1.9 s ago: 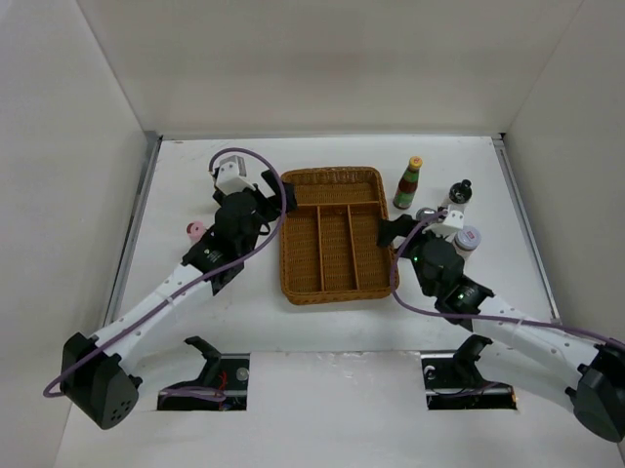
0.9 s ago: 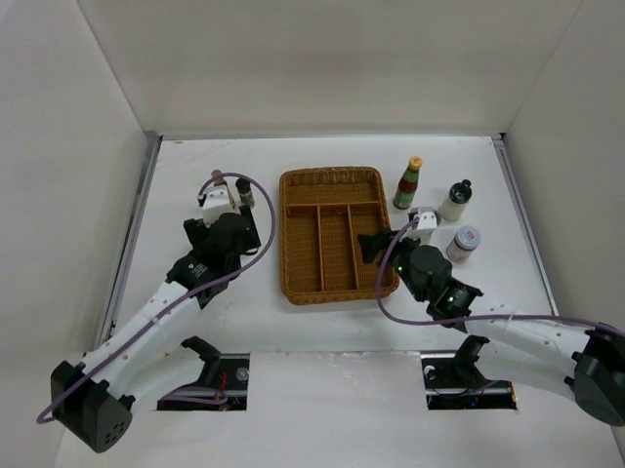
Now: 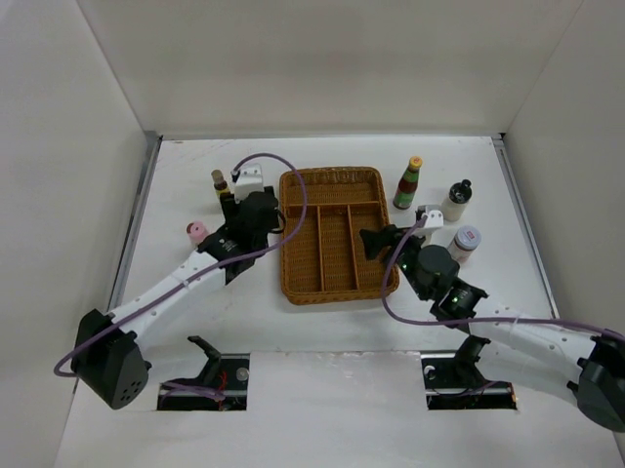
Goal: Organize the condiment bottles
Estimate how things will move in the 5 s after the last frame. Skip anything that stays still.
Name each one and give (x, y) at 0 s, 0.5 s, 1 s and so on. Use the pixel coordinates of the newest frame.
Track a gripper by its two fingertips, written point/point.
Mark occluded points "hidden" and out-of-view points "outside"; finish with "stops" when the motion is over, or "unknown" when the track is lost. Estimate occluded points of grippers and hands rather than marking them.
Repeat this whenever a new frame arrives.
green-label sauce bottle with yellow cap: (407, 183) (407, 183) (407, 183) (407, 183) (407, 183) (407, 183) (412, 173) (370, 166) (340, 175) (335, 179) (335, 179)
robot's left gripper: (239, 210)/(263, 207) (279, 162)/(302, 160) (290, 173)/(312, 173) (284, 172)/(319, 170) (267, 166)/(289, 160) (280, 229)/(297, 227) (267, 232)/(283, 229) stops
robot's right gripper: (362, 229)/(384, 227) (372, 224)/(394, 223) (375, 221)/(400, 221) (402, 195)/(414, 197) (410, 167)/(439, 174) (404, 160)/(422, 163) (413, 152)/(426, 154) (362, 125)/(376, 124) (329, 157)/(342, 155) (325, 166)/(345, 165) (333, 154)/(365, 153)

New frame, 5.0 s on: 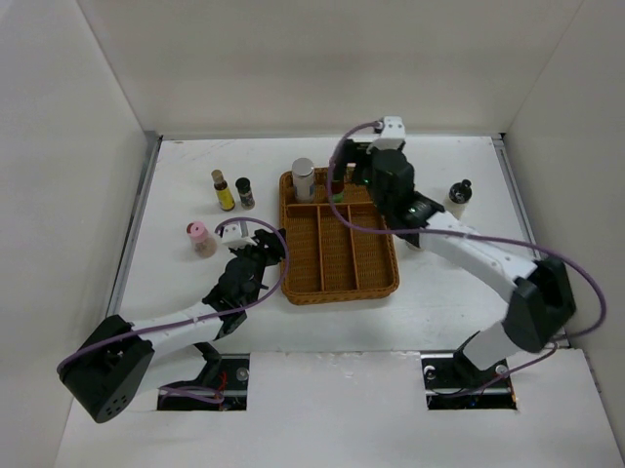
short jar with white lid: hidden hidden (463, 244) hidden hidden hidden hidden (362, 188) stops
salt grinder with gray top: (422, 229) (422, 229) (422, 229) (422, 229) (422, 229) (422, 229) (422, 229) (422, 229) (422, 229) (422, 229) (389, 213)
robot's right gripper: (339, 154)/(371, 153) (436, 206)/(463, 218) (461, 226)/(489, 244) (459, 233)/(480, 246) (419, 173)/(444, 181) (352, 174)/(374, 174) (353, 181)/(374, 182) (355, 181)/(383, 184) (414, 181)/(447, 192) (416, 214)/(439, 219) (385, 190)/(410, 192)

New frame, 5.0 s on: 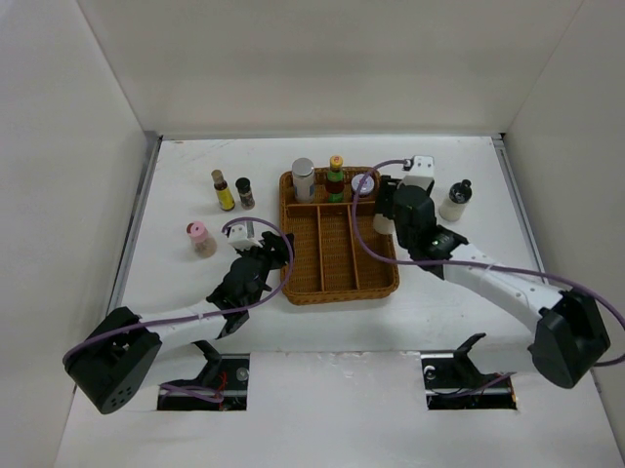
salt grinder with gray top: (386, 212) (367, 214) stops
white bottle with black cap: (455, 201) (455, 201) hidden (455, 201) (450, 200) (420, 200) (371, 250) (373, 259) stops
robot's left gripper: (273, 237)/(291, 233) (272, 236)/(290, 233) (272, 236)/(290, 233) (273, 237)/(291, 233) (273, 236)/(290, 233) (273, 237)/(291, 234) (263, 230)/(283, 225) (236, 200)/(264, 185) (230, 191)/(255, 177) (233, 188)/(253, 178) (237, 185)/(250, 179)
robot's right gripper: (382, 189)/(407, 191) (357, 200)/(382, 199) (419, 165)/(451, 176) (450, 188)/(479, 201) (451, 186)/(470, 194) (423, 186)/(446, 192) (366, 239)/(389, 236) (356, 247)/(387, 242) stops

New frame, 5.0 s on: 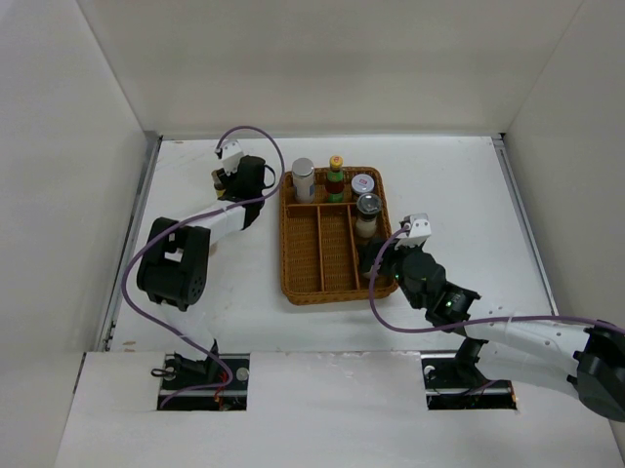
spice jar with pink cap: (201, 239) (201, 239) (201, 239) (201, 239) (201, 239) (201, 239) hidden hidden hidden (333, 237) hidden
robot's left gripper: (237, 185)/(250, 179) (242, 165)/(256, 158) (315, 195)/(331, 194) (330, 209)/(344, 209) (320, 205)/(348, 204) (210, 210)/(240, 193) (185, 246)/(209, 227) (190, 235)/(202, 224) (252, 213)/(270, 206) (317, 227)/(335, 227) (327, 234)/(344, 236)
robot's right gripper: (358, 244)/(389, 239) (360, 244)/(392, 239) (399, 233)/(410, 234) (395, 235)/(409, 236) (394, 235)/(409, 236) (394, 234)/(410, 236) (391, 234)/(411, 236) (388, 236)/(407, 238) (389, 236)/(408, 238) (399, 231)/(419, 235) (398, 231)/(419, 236)

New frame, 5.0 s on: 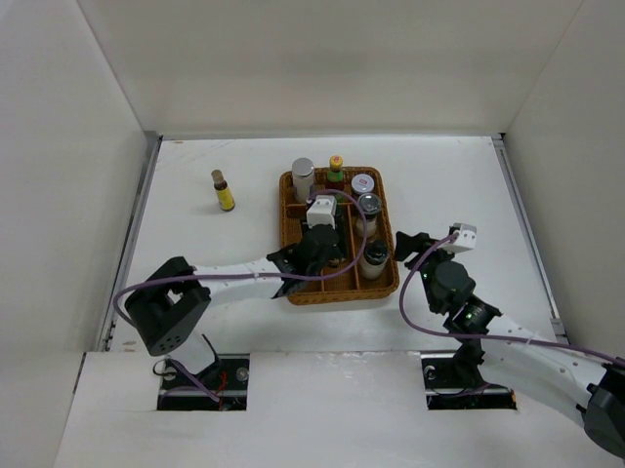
small yellow-label bottle: (223, 190) (223, 190) (223, 190) (223, 190) hidden hidden hidden (297, 236) (328, 256) (337, 264) (337, 264)
robot's left gripper: (327, 234)/(344, 236) (329, 231)/(346, 233) (328, 229)/(349, 232) (307, 211)/(341, 212) (216, 193)/(237, 182) (209, 183)/(227, 172) (215, 182)/(225, 177) (261, 200)/(274, 198) (324, 243)/(336, 246) (338, 248)/(350, 251) (330, 241)/(356, 249)

